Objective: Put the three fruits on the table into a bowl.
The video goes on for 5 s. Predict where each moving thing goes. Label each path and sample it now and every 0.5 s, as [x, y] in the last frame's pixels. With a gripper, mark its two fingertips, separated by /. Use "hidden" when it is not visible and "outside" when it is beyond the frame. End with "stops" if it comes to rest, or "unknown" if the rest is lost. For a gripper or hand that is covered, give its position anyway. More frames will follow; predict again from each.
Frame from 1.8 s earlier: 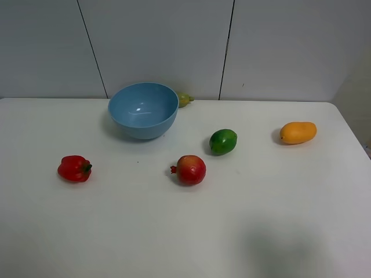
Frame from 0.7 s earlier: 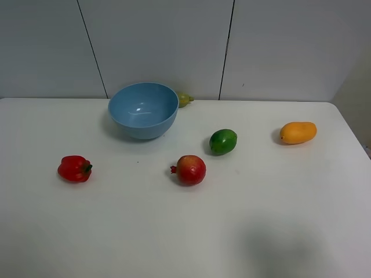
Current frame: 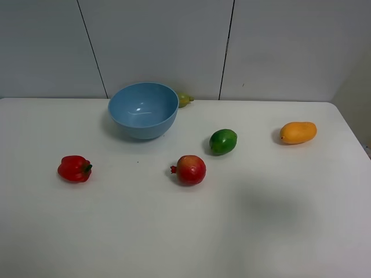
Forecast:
orange mango: [298, 133] [298, 133] [298, 133] [298, 133] [298, 133] [298, 133] [298, 134] [299, 135] [294, 106] [223, 81] [147, 75]
black robot gripper: outside outside outside [312, 97]/[334, 131] [300, 108]/[320, 140] [292, 116]/[313, 146] [289, 124]/[308, 152] [289, 128]/[304, 148] [279, 103]/[304, 109] [209, 89]/[235, 83] [135, 87]/[155, 77]

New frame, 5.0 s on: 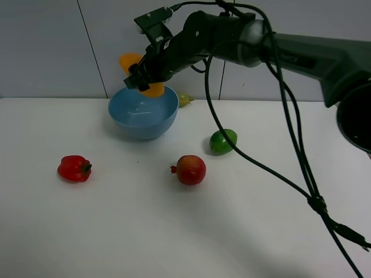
orange mango: [142, 75] [137, 88] [146, 106] [145, 116] [142, 118] [144, 116] [142, 118] stops
red pomegranate: [190, 170] [190, 170] [190, 170] [190, 170] [190, 170] [190, 170] [190, 170] [190, 170] [190, 169] [184, 142] [165, 77]
black robot gripper: [130, 87]/[150, 78] [127, 100]/[145, 90] [126, 108]/[155, 89] [148, 114]/[180, 90] [177, 154]/[209, 121] [184, 170]/[213, 138] [180, 179]/[208, 148] [179, 188]/[203, 158] [181, 191]/[200, 164] [175, 164]/[193, 143] [152, 104]/[174, 88]

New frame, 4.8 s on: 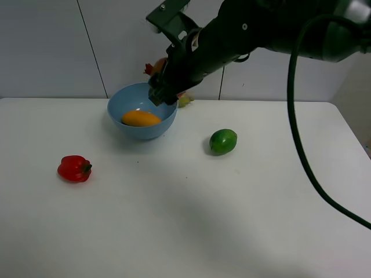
red pomegranate: [169, 77] [156, 78] [143, 80] [159, 104] [156, 107] stops
black robot gripper: [157, 104]/[179, 88] [143, 103]/[166, 87] [130, 101]/[152, 87] [146, 106]/[179, 85] [172, 113]/[206, 90] [195, 125]/[233, 103] [213, 135]/[255, 125] [222, 129]/[265, 131] [213, 129]/[253, 139] [206, 131]/[243, 144] [204, 135]/[239, 148]

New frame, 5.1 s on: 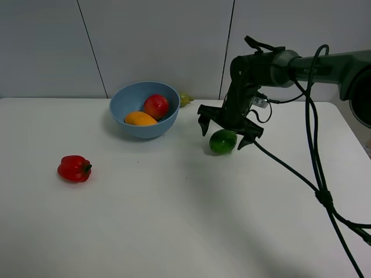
green lime: [223, 141] [223, 141] [217, 121] [193, 73] [166, 78] [144, 83] [144, 85] [134, 101] stops
black robot gripper: [203, 136]/[238, 149] [203, 142]/[233, 154] [201, 127]/[230, 129] [180, 86]/[205, 76] [155, 94]/[178, 82] [133, 101]/[155, 87] [134, 103]/[156, 89] [133, 103]/[166, 86] [190, 92]/[230, 77] [246, 81]/[294, 67] [303, 69]/[358, 58]

